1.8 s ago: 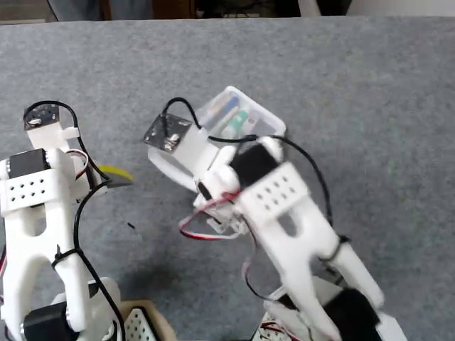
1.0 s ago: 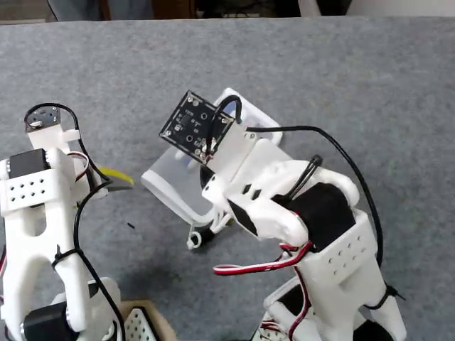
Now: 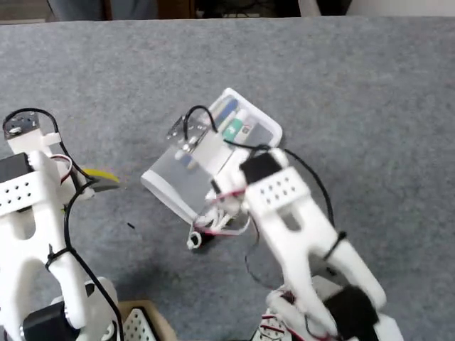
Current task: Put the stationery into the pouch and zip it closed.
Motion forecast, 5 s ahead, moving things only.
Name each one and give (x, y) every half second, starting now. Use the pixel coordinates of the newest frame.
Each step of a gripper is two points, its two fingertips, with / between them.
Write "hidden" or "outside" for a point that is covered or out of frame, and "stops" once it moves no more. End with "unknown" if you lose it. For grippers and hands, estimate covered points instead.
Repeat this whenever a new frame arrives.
translucent white zipper pouch: (212, 157) (212, 157) (212, 157) (212, 157) (212, 153) (216, 135) (226, 114) (239, 126) (251, 156) (260, 176) (258, 171)
green and white glue stick: (231, 132) (231, 132) (231, 132) hidden hidden hidden hidden hidden (251, 159) (260, 181) (246, 182)
blue pen: (210, 132) (210, 132) (210, 132) (210, 132) (210, 130) (214, 121) (219, 111) hidden (233, 166) hidden hidden
left gripper: (119, 180)/(119, 186) (119, 180)/(119, 186) (119, 180)/(119, 186) (119, 180)/(119, 186) (122, 184)/(122, 190) (128, 191)/(128, 196) (134, 192)/(134, 197) (146, 187)/(145, 193) (156, 185)/(155, 190) (163, 187)/(161, 192) (163, 187)/(161, 192)
right gripper: (226, 202)/(249, 186) (229, 198)/(249, 185) (231, 195)/(241, 189) (232, 177)/(240, 172) (231, 148)/(240, 142) (234, 98)/(244, 92) (256, 44)/(268, 34) (294, 9)/(308, 2) (314, 0)/(329, 0) (318, 0)/(336, 0) (337, 0)/(357, 0)

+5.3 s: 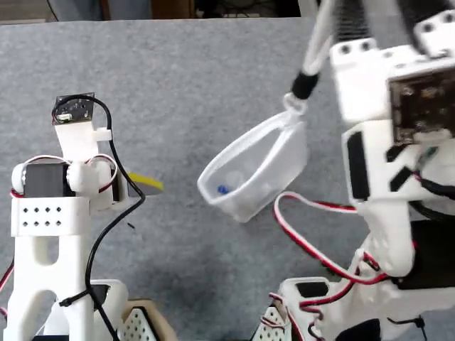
translucent white zipper pouch: (256, 168) (309, 141) (269, 166) (265, 168) (259, 169) (260, 168) (256, 165) (262, 167) (269, 170) stops
green and white glue stick: (238, 183) (302, 160) hidden hidden (280, 190) (279, 190) (277, 189) (280, 192) stops
small white eraser: (267, 190) hidden hidden hidden (268, 202) stops
blue pen: (229, 195) hidden (274, 170) hidden hidden hidden hidden hidden (291, 174) stops
left gripper: (163, 187)/(161, 192) (163, 189)/(161, 194) (177, 195)/(175, 201) (186, 196)/(184, 201) (198, 187)/(195, 192) (225, 206)/(219, 212) (238, 202)/(234, 209) (240, 190)/(236, 196) (243, 177)/(238, 184) (257, 170)/(252, 177) (269, 168)/(264, 175)
right gripper: (348, 0)/(370, 0) (390, 0)/(409, 0) (279, 7)/(295, 0) (260, 13)/(275, 1) (245, 21)/(257, 3) (253, 17)/(267, 0) (250, 26)/(262, 8) (256, 38)/(269, 20) (262, 51)/(275, 32) (267, 63)/(278, 43) (272, 71)/(283, 52)

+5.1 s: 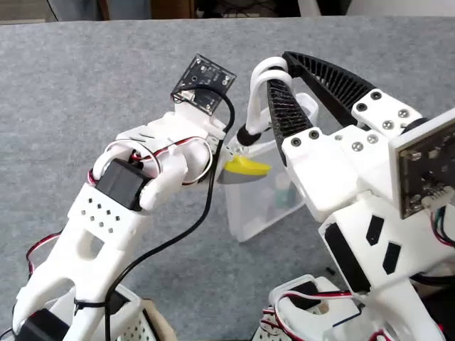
translucent white zipper pouch: (269, 169) (269, 170) (268, 166) (265, 163) (263, 163) (251, 160) (243, 158) (237, 162) (213, 181) (203, 190) (194, 199)
green and white glue stick: (283, 193) (283, 193) (282, 192) (280, 192) (279, 192) (267, 188) (259, 185) (254, 193) (224, 212) (208, 229) (194, 241)
small white eraser: (269, 203) (269, 203) (269, 202) (268, 202) (267, 202) (257, 200) (250, 199) (244, 207) (213, 224) hidden hidden
blue pen: (292, 173) (292, 173) (291, 170) (290, 169) (289, 169) (277, 167) (269, 165) (263, 169) (237, 188) (223, 202) (213, 211)
left gripper: (271, 168)/(266, 175) (273, 168)/(268, 175) (264, 159)/(259, 168) (260, 151)/(254, 161) (261, 147)/(255, 157) (246, 140)/(241, 149) (235, 136)/(231, 145) (226, 151)/(222, 159) (208, 159)/(203, 167) (212, 163)/(207, 170) (216, 164)/(211, 171)
right gripper: (273, 72)/(284, 54) (273, 72)/(284, 53) (273, 72)/(284, 53) (272, 75)/(283, 56) (269, 78)/(280, 60) (266, 79)/(276, 61) (265, 79)/(276, 61) (299, 73)/(311, 58) (315, 60)/(328, 51) (324, 51)/(338, 44) (333, 45)/(347, 40)

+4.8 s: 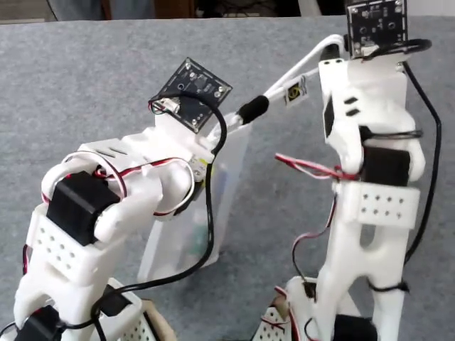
translucent white zipper pouch: (197, 196) (194, 197) (207, 181) (211, 179) (211, 177) (205, 175) (194, 172) (191, 167) (214, 168) (239, 174) (236, 171)
green and white glue stick: (198, 240) (195, 237) (211, 217) (213, 216) (212, 213) (210, 209) (205, 207) (203, 204) (207, 194) (207, 182) (206, 180)
small white eraser: hidden (176, 246) (192, 227) (193, 227) (194, 225) (194, 224) (191, 222) (190, 218) (194, 200) (195, 177) (194, 175)
blue pen: (215, 210) (214, 209) (229, 196) (233, 195) (232, 193) (226, 191) (219, 188) (217, 183) (225, 189) (232, 200) (232, 197)
left gripper: (214, 165)/(209, 172) (216, 164)/(211, 171) (211, 164)/(206, 171) (213, 161)/(209, 168) (212, 159)/(208, 167) (205, 152)/(200, 160) (189, 143)/(186, 151) (184, 142)/(182, 151) (195, 146)/(193, 156) (196, 145)/(194, 155) (194, 152)/(192, 161)
right gripper: (330, 45)/(344, 40) (341, 48)/(353, 44) (363, 58)/(373, 56) (377, 64)/(387, 62) (388, 65)/(399, 63) (391, 61)/(403, 59) (374, 67)/(386, 65) (355, 76)/(368, 73) (344, 79)/(356, 75) (320, 84)/(332, 80) (284, 94)/(295, 89)

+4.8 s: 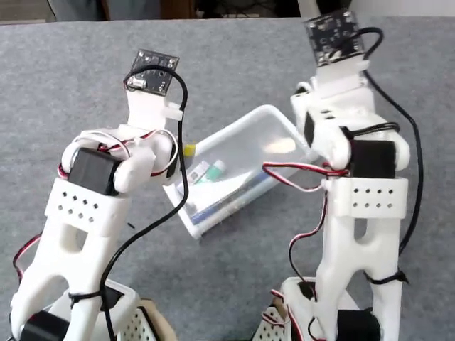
left gripper: (196, 148)/(193, 158) (192, 158)/(190, 167) (171, 156)/(169, 166) (167, 160)/(165, 169) (163, 163)/(161, 172) (159, 167)/(156, 175) (159, 167)/(156, 175) (154, 168)/(152, 177) (144, 171)/(142, 184) (132, 173)/(131, 185) (114, 204)/(113, 215)
right gripper: (301, 89)/(313, 85) (259, 102)/(269, 96) (256, 129)/(267, 122) (262, 136)/(287, 116) (267, 144)/(307, 110) (273, 151)/(327, 104) (270, 158)/(347, 113) (270, 167)/(346, 131) (273, 181)/(315, 163) (297, 169)/(310, 165) (305, 191)/(316, 188)

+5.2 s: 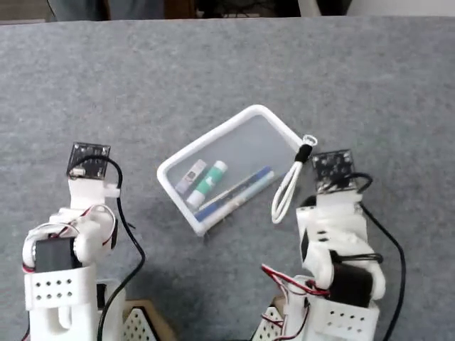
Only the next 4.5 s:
left gripper: (107, 217)/(105, 227) (109, 224)/(108, 234) (111, 232)/(110, 242) (114, 240)/(112, 249) stops
right gripper: (308, 200)/(318, 197) (309, 210)/(319, 207) (309, 220)/(320, 217) (310, 230)/(321, 227) stops

